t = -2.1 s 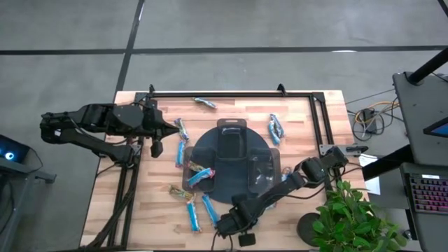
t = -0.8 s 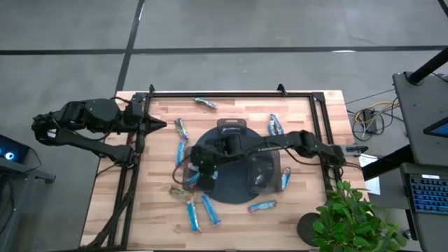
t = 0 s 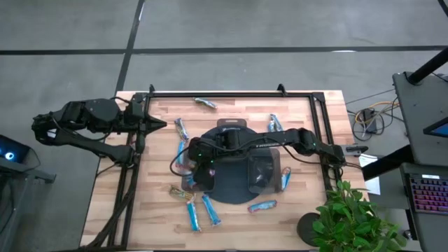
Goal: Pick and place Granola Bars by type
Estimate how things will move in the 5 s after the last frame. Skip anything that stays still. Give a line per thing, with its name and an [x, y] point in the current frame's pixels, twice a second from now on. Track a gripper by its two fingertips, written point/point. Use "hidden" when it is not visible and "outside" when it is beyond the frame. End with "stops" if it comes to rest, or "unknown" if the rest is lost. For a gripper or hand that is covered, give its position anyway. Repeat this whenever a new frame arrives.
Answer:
robot's left gripper: [167, 124]/[167, 124] [167, 124]/[167, 124] [167, 124]/[167, 124] [163, 128]/[163, 128] [164, 137]/[164, 137] [173, 147]/[173, 147] [178, 153]/[178, 153] [181, 155]/[181, 155] [183, 156]/[183, 156] [183, 158]/[183, 158] [181, 161]/[181, 161]
robot's right gripper: [194, 168]/[195, 160] [195, 177]/[195, 169] [203, 163]/[203, 163] [221, 145]/[221, 145] [236, 130]/[236, 130] stops

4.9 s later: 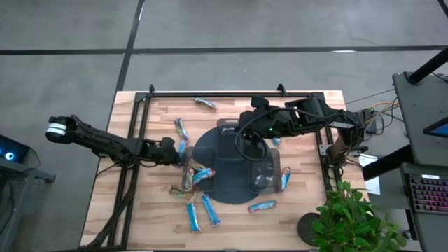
blue and pink granola bar: [181, 153] [175, 154] [173, 154] [172, 154] [171, 153] [171, 154] [171, 154] [170, 154] [169, 154] [168, 155] [176, 147]
robot's left gripper: [182, 160]/[182, 160] [174, 160]/[174, 160] [172, 150]/[172, 150] [163, 146]/[166, 148] [159, 148]/[165, 153] [165, 147]/[173, 149] [168, 148]/[176, 149] [170, 149]/[177, 151] [168, 152]/[174, 154] [172, 153]/[173, 153] [180, 144]/[181, 144]

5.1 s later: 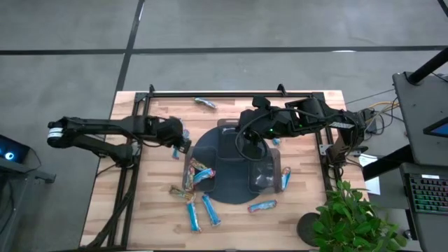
blue and pink granola bar: [178, 146] [197, 150] [203, 161] stops
robot's left gripper: [184, 142]/[185, 142] [200, 151]/[201, 151] [205, 167]/[207, 168] [204, 166]/[209, 169] [207, 152]/[207, 153] [196, 137]/[196, 137] [182, 147]/[182, 147] [177, 150]/[177, 150] stops
robot's right gripper: [237, 129]/[237, 129] [237, 129]/[237, 129] [237, 129]/[237, 129] [237, 129]/[237, 129] [236, 134]/[236, 134] [239, 159]/[239, 159] [241, 172]/[241, 172] [247, 176]/[247, 176] [258, 193]/[257, 188] [250, 209]/[245, 198] [246, 215]/[241, 205]

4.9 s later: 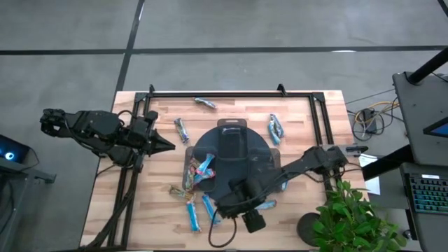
blue and pink granola bar: [262, 206] [262, 206] [262, 206] [262, 206] [262, 205] [259, 207] [252, 213] [244, 203] [218, 177] [201, 158] [196, 159]
robot's left gripper: [175, 147]/[175, 147] [176, 147]/[176, 147] [176, 146]/[176, 146] [176, 146]/[176, 146] [176, 146]/[176, 146] [176, 146]/[176, 146] [176, 146]/[176, 146] [177, 146]/[177, 146] [174, 143]/[174, 143] [164, 141]/[164, 141] [162, 137]/[162, 137]
robot's right gripper: [246, 215]/[241, 204] [247, 216]/[243, 205] [252, 213]/[248, 203] [255, 213]/[251, 203] [257, 210]/[254, 203] [253, 209]/[253, 207] [244, 217]/[244, 215] [236, 205]/[236, 203] [205, 178]/[205, 176] [197, 154]/[197, 152] [193, 164]/[193, 161]

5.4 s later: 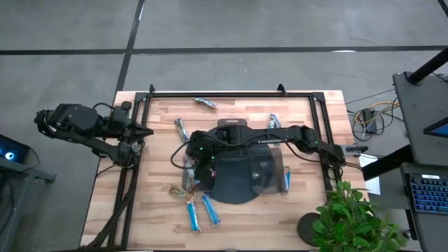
robot's left gripper: [162, 136]/[162, 136] [162, 136]/[162, 136] [162, 135]/[162, 135] [164, 125]/[164, 125] [162, 107]/[162, 107] [150, 93]/[154, 99] [159, 93]/[167, 100] [173, 94]/[179, 104] [171, 99]/[174, 109] [178, 101]/[186, 106] [174, 109]/[183, 111]
robot's right gripper: [192, 166]/[193, 159] [194, 159]/[196, 150] [204, 141]/[205, 132] [236, 122]/[236, 122] [258, 124]/[258, 124] [259, 124]/[259, 124] [259, 124]/[259, 124] [259, 125]/[259, 125] [259, 125]/[259, 125] stops

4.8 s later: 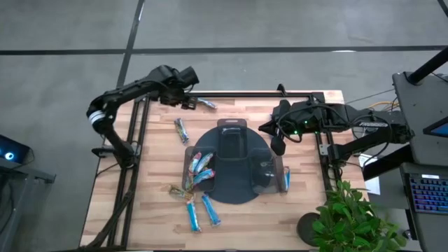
silver and green granola bar: [181, 130] [181, 130] [181, 130] [181, 130] [178, 132] [185, 123] [191, 114] [197, 104] [217, 115] [230, 135] [231, 136]
robot's left gripper: [173, 105]/[182, 107] [174, 119]/[183, 119] [175, 125]/[184, 124] [174, 128]/[182, 126] [174, 128]/[179, 127] [178, 126]/[180, 125] [184, 109]/[186, 108] [199, 95]/[200, 95] [219, 107]/[220, 107] [235, 125]/[236, 126] [236, 127]/[237, 129]

